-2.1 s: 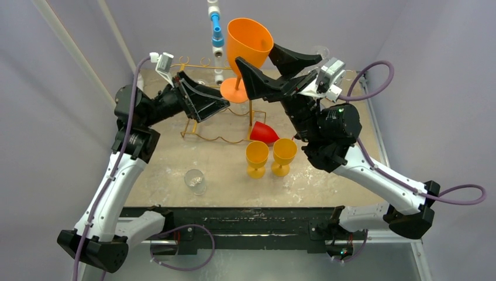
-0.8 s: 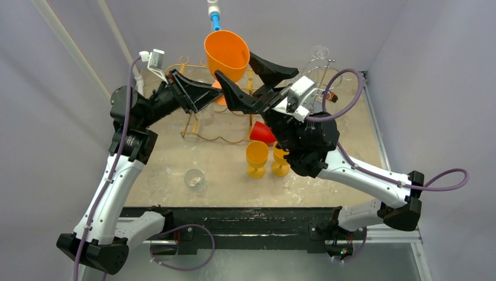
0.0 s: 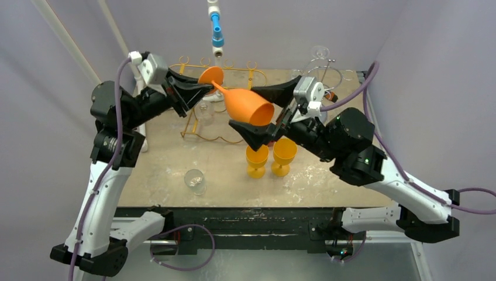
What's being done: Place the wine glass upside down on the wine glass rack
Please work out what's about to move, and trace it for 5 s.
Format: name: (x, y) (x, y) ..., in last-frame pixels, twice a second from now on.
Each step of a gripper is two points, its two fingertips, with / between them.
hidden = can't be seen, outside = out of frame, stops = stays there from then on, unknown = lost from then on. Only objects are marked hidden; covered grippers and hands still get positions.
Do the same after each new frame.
orange wine glass: (240, 101) (230, 110) (220, 119) (211, 127) (243, 113) (291, 96) (313, 106) (323, 110) stops
robot's left gripper: (210, 81)/(211, 82) (197, 90)/(199, 92) (197, 102)/(198, 104) (198, 104)/(199, 106) (195, 93)/(207, 120) (195, 90)/(208, 122) (195, 88)/(210, 122) (196, 90)/(211, 124) (198, 93)/(213, 126) stops
robot's right gripper: (230, 120)/(251, 89) (235, 147)/(250, 119) (211, 148)/(227, 122) (210, 148)/(222, 125) (228, 135)/(241, 118) (283, 108)/(303, 100) (304, 118)/(323, 117) (312, 120)/(331, 123) (315, 118)/(334, 122) (314, 117)/(332, 120) (311, 118)/(329, 121)

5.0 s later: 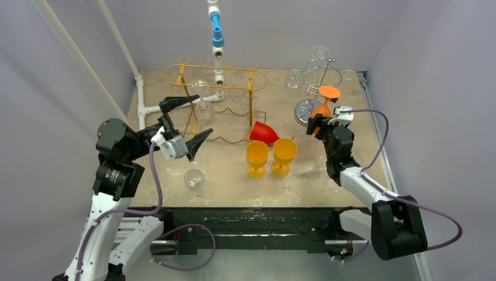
robot's right gripper: (311, 118)/(329, 121) (308, 121)/(326, 123) (306, 118)/(327, 120) (306, 117)/(327, 120) (310, 116)/(332, 119) (318, 85)/(341, 88) (310, 65)/(328, 66) (317, 67)/(335, 68) (317, 71)/(331, 72) (323, 70)/(327, 70) (328, 72)/(331, 72)

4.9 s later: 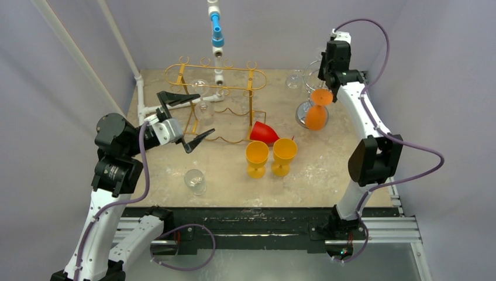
orange wine glass: (318, 111) (315, 113) (315, 111) (312, 109) (312, 109) (312, 109) (312, 107) (304, 102) (298, 99) stops
clear wine glass: (295, 79) (301, 76) (305, 74) (305, 72) (305, 72) (305, 72) (307, 71) (307, 69) stops
clear wine glass: (319, 64) hidden hidden hidden hidden hidden hidden (346, 73) stops
robot's right gripper: (327, 71)/(329, 72) (335, 74)/(337, 75) (333, 72)/(338, 74) (322, 66)/(337, 73) (332, 61)/(347, 64) (326, 72)/(337, 73) (334, 73)/(335, 74) (330, 73)/(330, 73) (328, 73)/(329, 73) (310, 67)/(330, 71) (322, 65)/(338, 67)

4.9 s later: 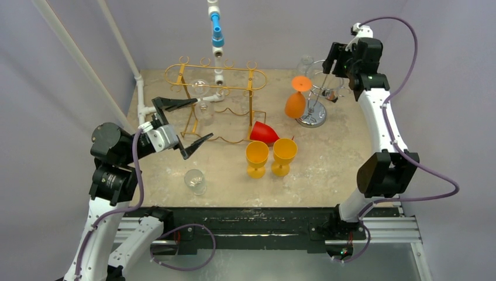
orange wine glass: (298, 99) (298, 99) (300, 96) (298, 97) (287, 90) (288, 92) (292, 94) (297, 96) stops
clear wine glass: (305, 67) (305, 67) (308, 64) (305, 65) (307, 64) (308, 65) (311, 67) (315, 68) stops
robot's left gripper: (197, 99)/(213, 132) (198, 98)/(214, 131) (198, 98)/(214, 131) (198, 98)/(214, 131) (197, 99)/(213, 132) (196, 99)/(212, 132) (196, 99)/(212, 132) (196, 99)/(213, 132) (197, 100)/(213, 133) (199, 110)/(213, 139) (196, 131)/(206, 155)
robot's right gripper: (324, 64)/(341, 66) (321, 70)/(334, 71) (327, 72)/(329, 72) (321, 72)/(323, 73) (318, 73)/(320, 74) (321, 76)/(323, 77) (326, 76)/(328, 77) (333, 76)/(335, 77) (335, 61)/(350, 71) (325, 76)/(349, 86) (304, 123)/(328, 128)

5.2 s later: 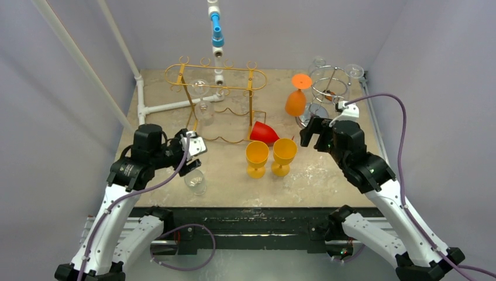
yellow wine glass: (283, 156) (283, 156) (285, 151) (291, 139) (297, 127) (294, 109) (268, 99) (255, 101) (243, 114) (232, 128) (231, 127)
robot's left gripper: (194, 145)/(201, 162) (192, 152)/(198, 170) (191, 148)/(199, 167) (192, 145)/(200, 165) (198, 135)/(207, 158) (210, 111)/(221, 136) (218, 98)/(230, 120) (224, 95)/(231, 107) (222, 90)/(223, 91) (217, 100)/(217, 102) (217, 98)/(218, 100)
robot's right gripper: (302, 131)/(326, 134) (285, 146)/(307, 147) (289, 146)/(306, 147) (291, 151)/(299, 151) (304, 134)/(305, 134) (316, 103)/(316, 103) (285, 91)/(286, 91) (276, 93)/(277, 93) (264, 116)/(277, 106) (269, 137)/(278, 117) (230, 142)/(237, 124)

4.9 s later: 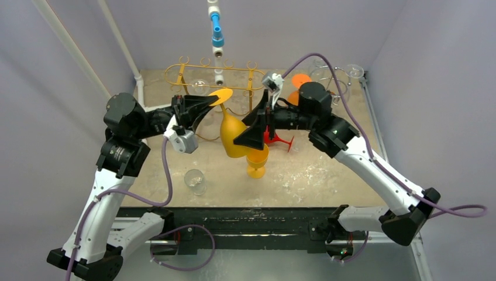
yellow wine glass: (231, 127) (229, 127) (279, 121) (326, 116) (344, 118) (340, 119) (335, 118) (332, 116) (330, 115) stops
robot's left gripper: (218, 98)/(218, 100) (217, 101)/(218, 103) (211, 85)/(221, 119) (212, 93)/(222, 127) (213, 99)/(224, 132) (214, 100)/(224, 133) (214, 101)/(224, 134) (214, 101)/(224, 134) (213, 102)/(223, 134) (208, 102)/(221, 132) (179, 79)/(204, 102)
robot's right gripper: (234, 139)/(241, 122) (227, 146)/(231, 133) (280, 116)/(295, 108) (314, 127)/(333, 128) (330, 126)/(348, 132) (325, 125)/(343, 130) (323, 125)/(341, 128) (321, 124)/(339, 127) (321, 120)/(344, 124) (321, 119)/(344, 123) (312, 97)/(329, 98)

